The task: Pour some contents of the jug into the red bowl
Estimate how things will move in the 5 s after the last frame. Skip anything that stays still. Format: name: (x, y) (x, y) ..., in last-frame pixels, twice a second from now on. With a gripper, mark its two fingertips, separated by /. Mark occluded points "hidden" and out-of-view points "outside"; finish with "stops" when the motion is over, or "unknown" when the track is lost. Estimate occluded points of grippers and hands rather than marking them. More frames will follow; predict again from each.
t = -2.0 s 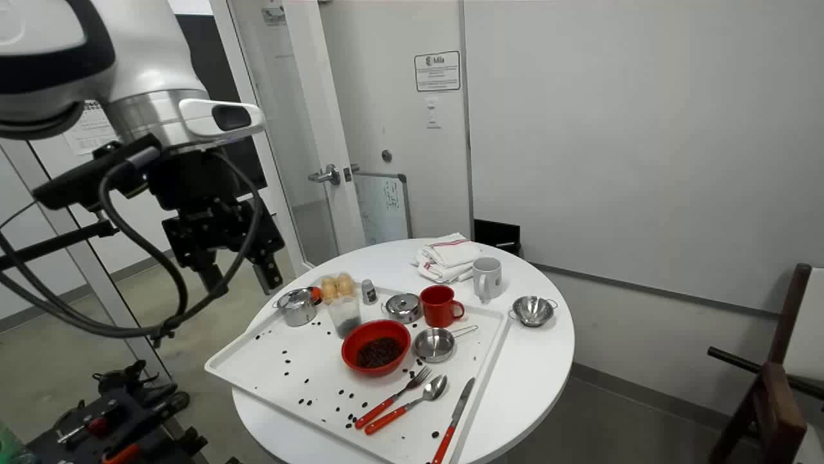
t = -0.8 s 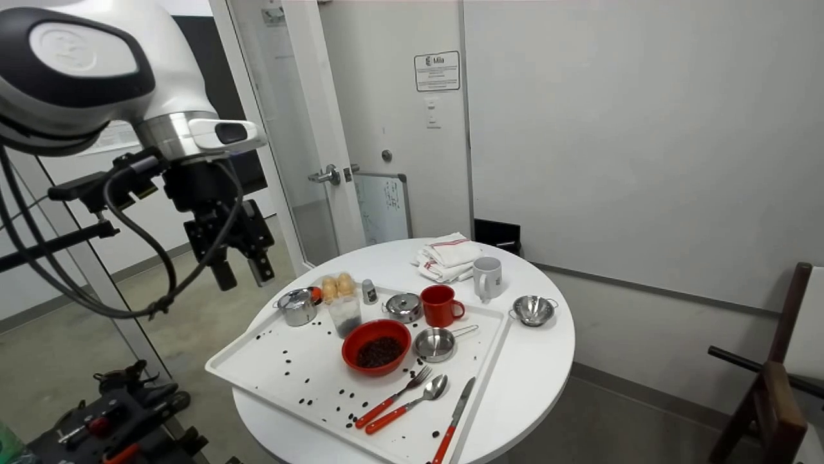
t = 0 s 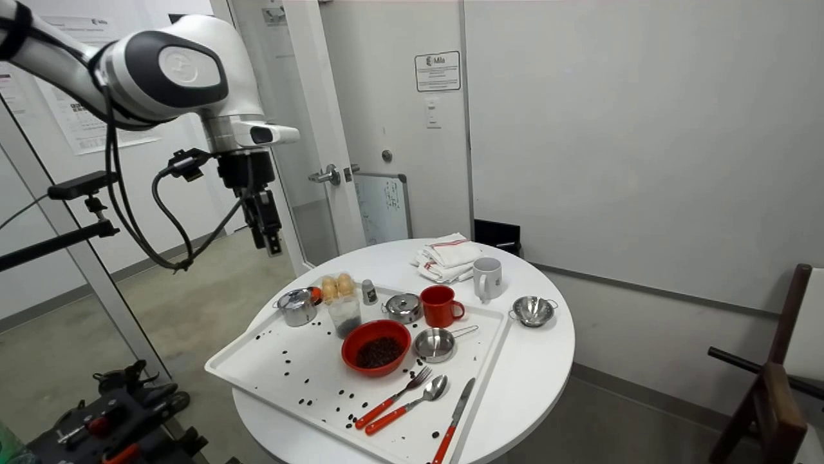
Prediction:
gripper: (279, 255)/(266, 248) (287, 247)/(288, 233) (301, 249)/(312, 234) (305, 243)/(318, 229) (307, 247)/(325, 233) (304, 260)/(331, 246) (313, 272)/(342, 258) (330, 283)/(360, 269) (297, 280)/(330, 271) (297, 276)/(329, 268) (306, 287)/(338, 280)

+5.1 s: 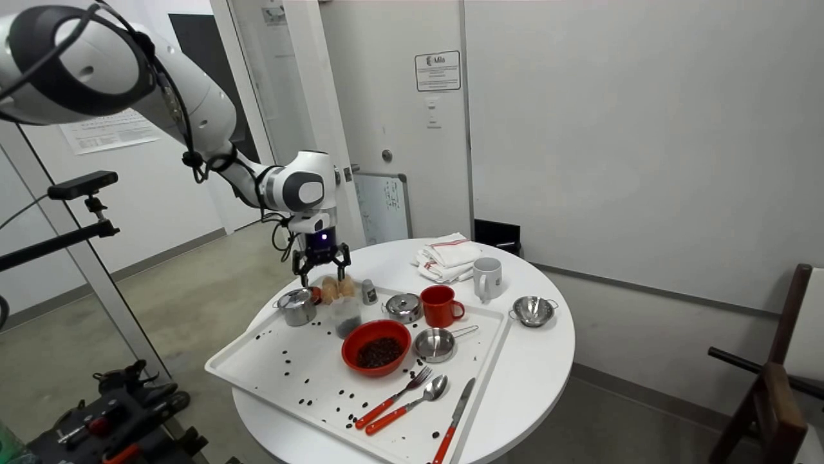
clear plastic jug: (344, 316) (344, 316) (344, 316) (343, 313) (346, 291) (352, 276) (342, 264) (331, 255) (326, 251) (320, 247) (316, 245)
gripper: (309, 288)/(340, 281) (318, 296)/(349, 288) (329, 304)/(352, 297) (333, 300)/(341, 298) (332, 278)/(341, 275) (343, 259)/(353, 257) (333, 247)/(343, 247) (322, 233)/(332, 233) (321, 229)/(331, 229) (313, 225)/(323, 225) (310, 223)/(319, 223)

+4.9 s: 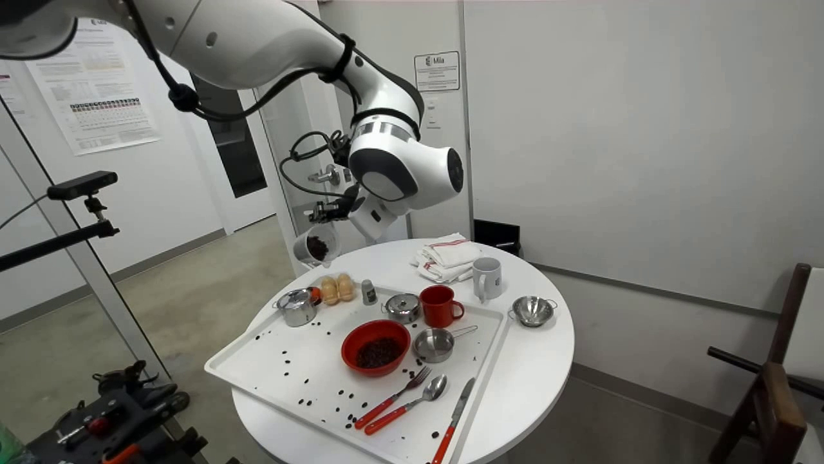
clear plastic jug: (317, 245) (312, 242) (315, 244) (319, 244) (321, 246) (331, 248) (346, 237) (346, 229) (345, 220) (343, 214) (340, 209)
gripper: (310, 223)/(320, 223) (304, 220)/(313, 219) (309, 222)/(319, 222) (313, 221)/(322, 221) (315, 224)/(325, 224) (326, 228)/(336, 228) (342, 216)/(351, 217) (348, 206)/(357, 207) (347, 200)/(357, 200) (344, 193)/(353, 194) (343, 189)/(352, 190)

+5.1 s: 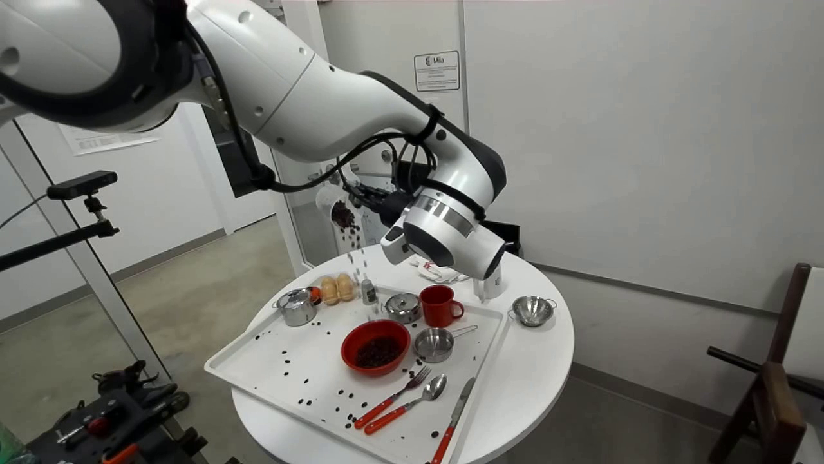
clear plastic jug: (339, 208) (340, 211) (345, 223) (338, 238) (323, 256) (322, 272) (339, 280) (336, 294) (333, 308) (325, 321) (314, 333)
gripper: (343, 189)/(351, 189) (344, 191)/(353, 192) (349, 202)/(358, 204) (348, 215)/(357, 217) (318, 234)/(326, 236) (306, 252)/(315, 251) (333, 261)/(342, 258) (339, 272)/(347, 268) (323, 294)/(331, 290) (300, 308)/(308, 304) (292, 321)/(302, 317)

